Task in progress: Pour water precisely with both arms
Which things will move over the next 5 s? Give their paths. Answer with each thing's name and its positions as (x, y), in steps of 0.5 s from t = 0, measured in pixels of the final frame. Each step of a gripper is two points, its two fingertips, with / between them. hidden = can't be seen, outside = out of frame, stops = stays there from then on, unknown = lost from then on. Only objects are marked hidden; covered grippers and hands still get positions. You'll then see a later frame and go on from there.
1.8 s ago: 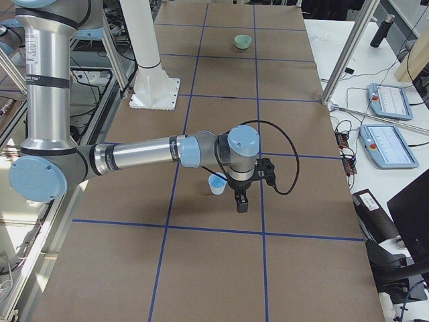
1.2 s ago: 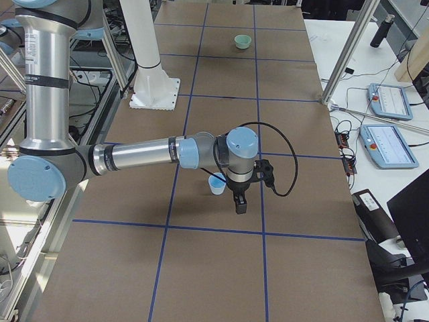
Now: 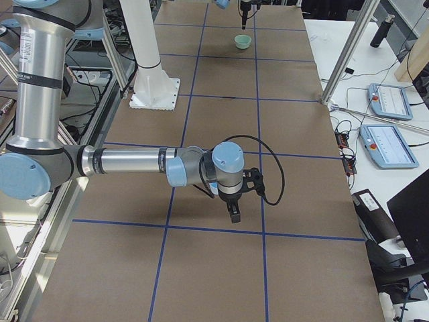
pale green bowl: (243, 42) (243, 42) (243, 42) (243, 43) (243, 46) (245, 52) (240, 63) (234, 76) (227, 90) (225, 94) (225, 94)
robot's left gripper: (243, 25)/(242, 31) (245, 28)/(244, 35) (245, 33)/(244, 39) (243, 38)/(242, 42) (241, 43)/(241, 43) (244, 47)/(244, 47) (230, 73)/(230, 74) (224, 88)/(224, 88) (224, 89)/(224, 89) (224, 89)/(224, 90) (225, 79)/(225, 86)

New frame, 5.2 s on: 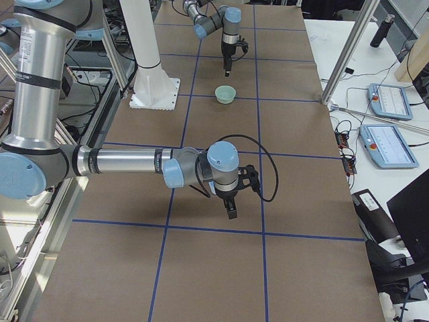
robot's left gripper: (225, 71)/(226, 78) (226, 57)/(228, 63) (227, 55)/(229, 62) (227, 55)/(230, 62) (229, 54)/(231, 60) (230, 53)/(233, 59) stops
robot's right gripper: (226, 193)/(231, 214) (216, 192)/(220, 213) (208, 194)/(217, 214) (202, 186)/(214, 204) (206, 182)/(218, 198) (210, 176)/(221, 192) (210, 177)/(221, 192) (207, 180)/(218, 194) (207, 179)/(219, 192) (207, 178)/(219, 191) (208, 183)/(220, 195)

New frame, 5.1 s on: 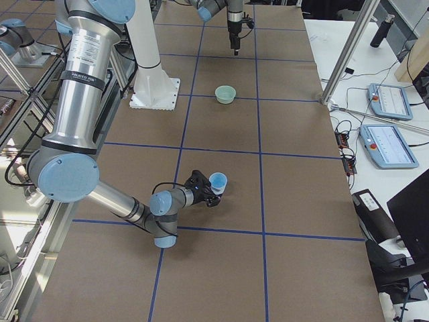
light blue cup: (217, 183) (217, 183) (217, 183) (218, 182) (219, 180) (222, 174) (232, 155) (239, 136) (233, 113) (226, 106) (220, 99)
robot's left gripper: (232, 51)/(235, 57) (232, 51)/(236, 57) (232, 50)/(236, 56) (233, 50)/(236, 56) (233, 49)/(236, 55) (233, 49)/(236, 55) (234, 47)/(238, 54) (241, 42)/(244, 49) (249, 37)/(250, 44) (253, 34)/(254, 42) (253, 34)/(253, 42)
robot's right gripper: (209, 182)/(221, 195) (211, 181)/(223, 193) (211, 180)/(223, 192) (213, 178)/(224, 190) (214, 177)/(225, 188) (218, 170)/(227, 179) (226, 156)/(235, 165) (237, 134)/(245, 142) (230, 109)/(238, 115) (219, 95)/(226, 99) (215, 93)/(223, 96)

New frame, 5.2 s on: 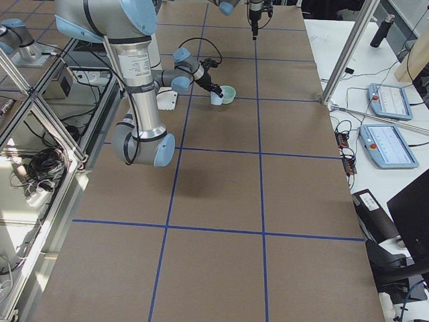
light blue cup: (217, 96) (218, 95) (219, 94) (220, 94) (220, 93) (221, 92) (221, 92) (222, 91) (223, 89) (222, 101) (221, 113)
robot's right gripper: (215, 94)/(222, 97) (215, 93)/(223, 94) (217, 94)/(225, 94) (217, 95)/(225, 94) (217, 94)/(226, 93) (217, 94)/(226, 92) (217, 94)/(226, 92) (217, 92)/(227, 90) (220, 90)/(228, 90) (220, 89)/(228, 90) (217, 100)/(225, 105)

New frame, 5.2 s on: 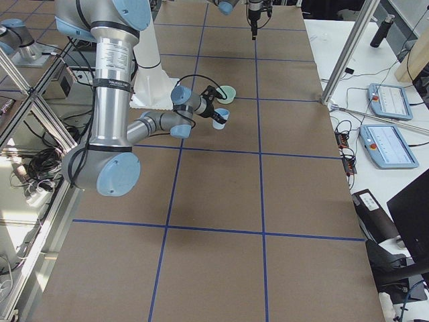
light blue cup: (221, 119) (221, 142) (221, 165) (221, 177) (220, 179) (220, 179) (220, 178) (220, 178) (219, 178) (218, 180) (217, 182)
robot's right gripper: (218, 115)/(225, 122) (223, 151)/(232, 161) (218, 168)/(227, 179) (215, 176)/(224, 186) (215, 177)/(225, 186) (216, 175)/(226, 184) (216, 174)/(226, 183) (215, 174)/(225, 183) (215, 175)/(225, 184) (213, 176)/(224, 186) (211, 177)/(224, 189)

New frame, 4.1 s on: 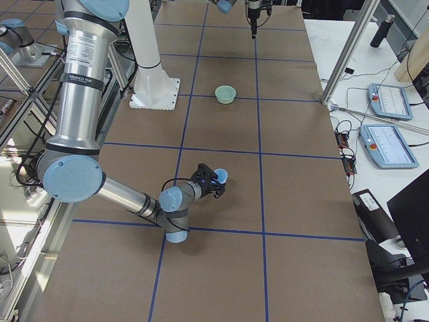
robot's left gripper: (252, 33)/(252, 41) (252, 33)/(252, 41) (252, 33)/(253, 41) (252, 32)/(253, 40) (252, 32)/(253, 40) (252, 31)/(253, 39) (254, 29)/(254, 37) (256, 23)/(254, 31) (255, 11)/(252, 18) (249, 6)/(248, 12) (248, 2)/(246, 8)
robot's right gripper: (214, 175)/(225, 184) (213, 177)/(224, 187) (209, 177)/(223, 190) (202, 178)/(216, 191) (199, 180)/(213, 195) (206, 182)/(218, 198) (225, 183)/(234, 202) (252, 178)/(259, 200) (260, 189)/(265, 211) (257, 191)/(262, 212) (247, 179)/(251, 200)

